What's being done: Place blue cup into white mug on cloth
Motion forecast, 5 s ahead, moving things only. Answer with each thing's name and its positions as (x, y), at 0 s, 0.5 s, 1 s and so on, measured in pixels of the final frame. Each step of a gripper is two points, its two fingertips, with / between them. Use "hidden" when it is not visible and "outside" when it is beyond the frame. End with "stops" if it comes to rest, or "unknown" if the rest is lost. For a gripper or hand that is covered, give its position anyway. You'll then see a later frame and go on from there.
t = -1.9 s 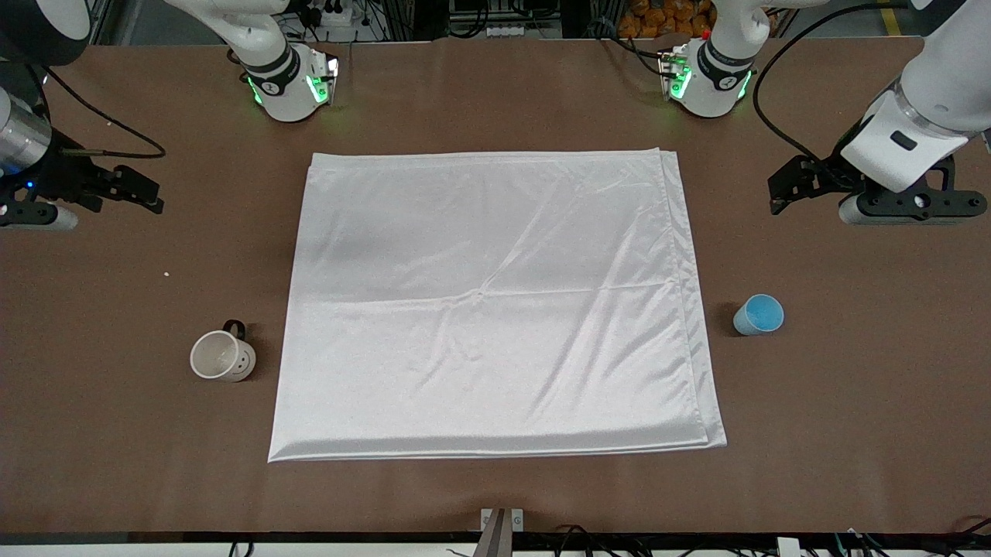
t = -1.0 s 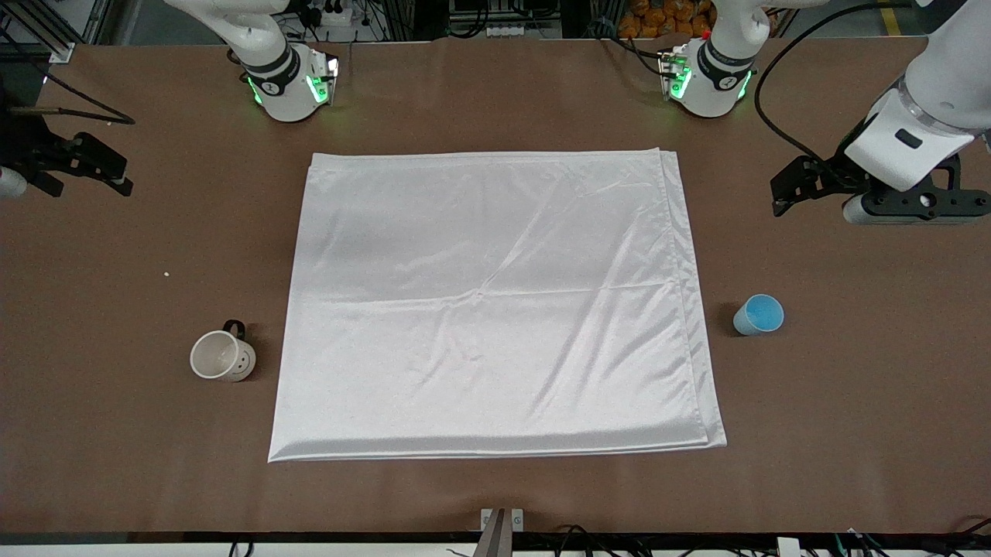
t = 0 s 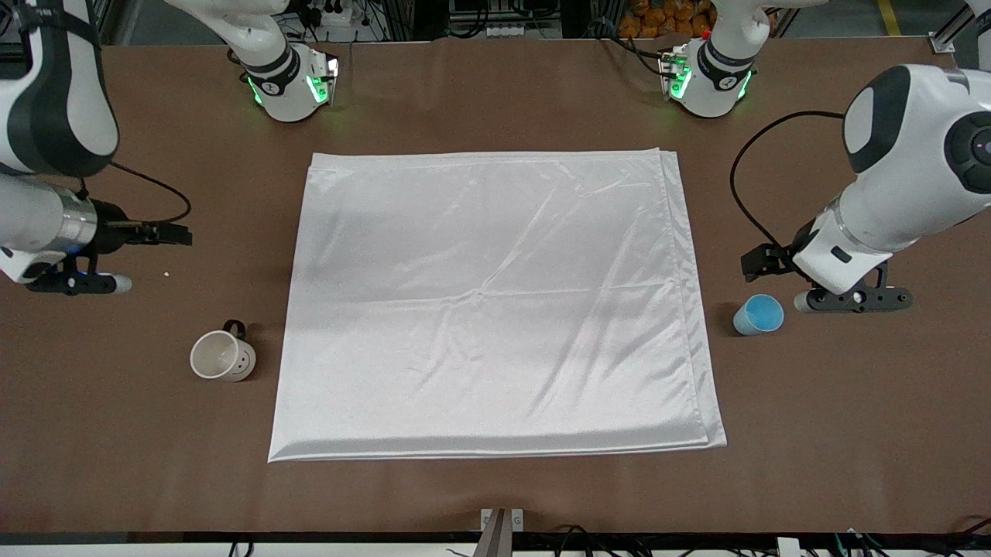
white mug: (223, 354) (223, 354) (223, 354) (224, 356) (225, 359) (226, 366) (224, 374) (222, 374) (228, 374) (263, 364) (329, 343)
blue cup: (759, 316) (759, 316) (759, 316) (757, 317) (756, 319) (756, 319) (756, 319) (756, 320) (757, 322) (766, 320) (785, 310)
robot's left gripper: (749, 278)/(805, 276) (740, 297)/(792, 296) (727, 308)/(776, 309) (731, 314)/(777, 316) (725, 317)/(770, 319) (721, 316)/(764, 318) (727, 317)/(761, 317) (739, 318)/(748, 318) (747, 319)/(749, 319) (751, 322)/(752, 323) (769, 326)/(771, 326)
robot's right gripper: (139, 237)/(188, 238) (184, 271)/(227, 272) (211, 293)/(250, 291) (218, 316)/(256, 314) (208, 334)/(248, 331) (208, 341)/(247, 338) (225, 344)/(233, 343) (225, 344)/(233, 343) (224, 343)/(233, 342) (270, 334)/(279, 334) (353, 314)/(362, 314)

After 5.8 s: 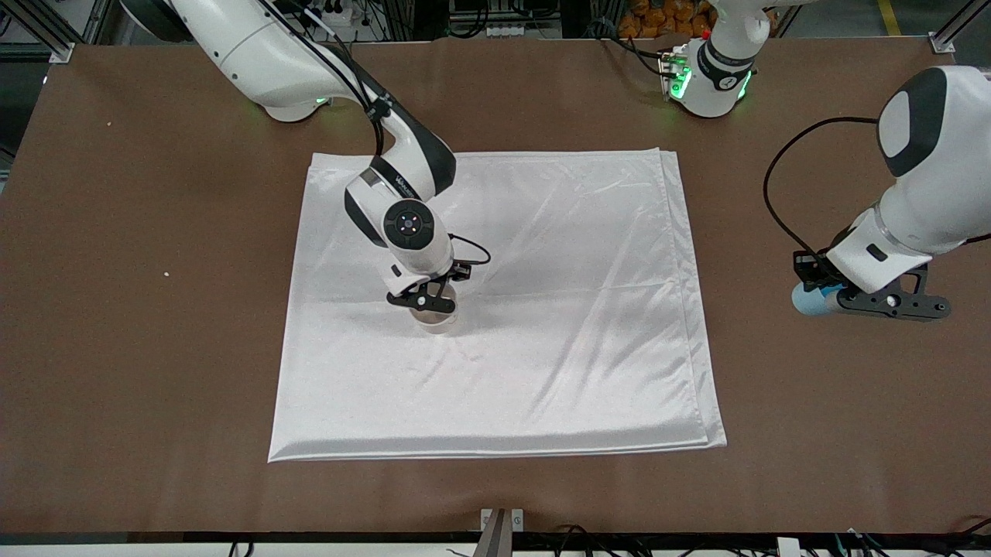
white mug: (434, 309) (459, 305) (469, 303) stops
blue cup: (816, 296) (808, 287) (802, 280) (781, 276) (737, 266) (673, 259) (598, 262) (528, 270) (491, 282) (469, 291) (469, 296)
robot's left gripper: (808, 287)/(810, 288) (798, 273)/(800, 273) (795, 270)/(797, 271) (772, 264)/(774, 265) (722, 251)/(724, 252) (655, 236)/(657, 236) (573, 252)/(575, 253) (508, 254)/(510, 255) (465, 264)/(466, 265) (452, 280)/(453, 281) (454, 282)/(456, 283)
robot's right gripper: (437, 276)/(445, 277) (467, 273)/(475, 274) (462, 274)/(483, 277) (447, 270)/(487, 276) (446, 261)/(489, 267) (365, 289)/(411, 293) (247, 324)/(292, 325) (230, 322)/(273, 322) (218, 274)/(263, 275) (210, 230)/(261, 233) (197, 203)/(250, 205)

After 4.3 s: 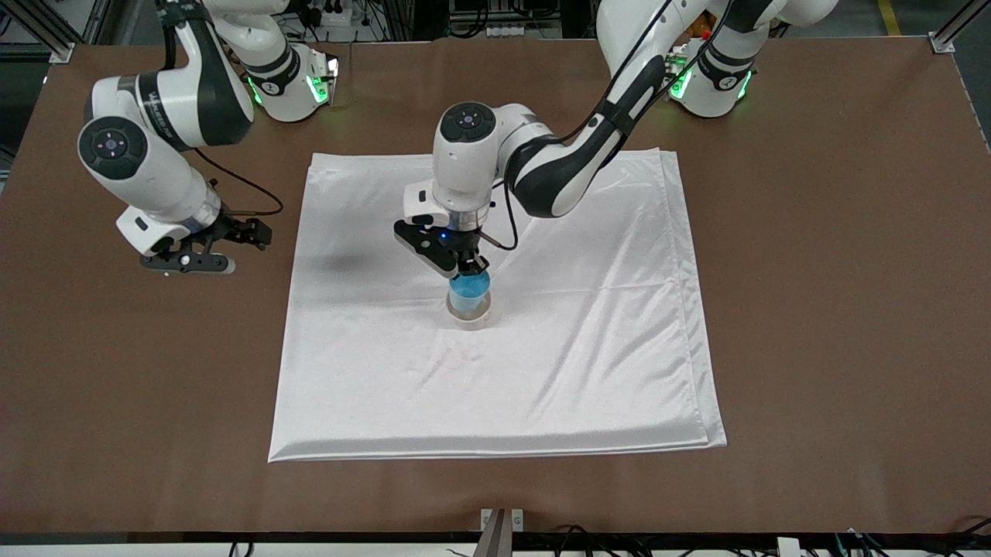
robot's left gripper: (453, 275)/(454, 276) (452, 281)/(454, 282) (456, 283)/(457, 284) (455, 282)/(459, 284) (444, 270)/(472, 291) (478, 265)/(521, 289) (578, 254)/(638, 269) (664, 215)/(732, 222) (739, 162)/(813, 165) (775, 164)/(847, 165) (769, 177)/(838, 178)
robot's right gripper: (211, 243)/(260, 245) (210, 216)/(261, 219) (135, 202)/(190, 201) (73, 204)/(136, 203) (56, 208)/(119, 206) (51, 216)/(115, 212) (57, 228)/(120, 224) (64, 232)/(126, 228) (73, 239)/(133, 236) (76, 235)/(135, 233) (79, 230)/(138, 228)

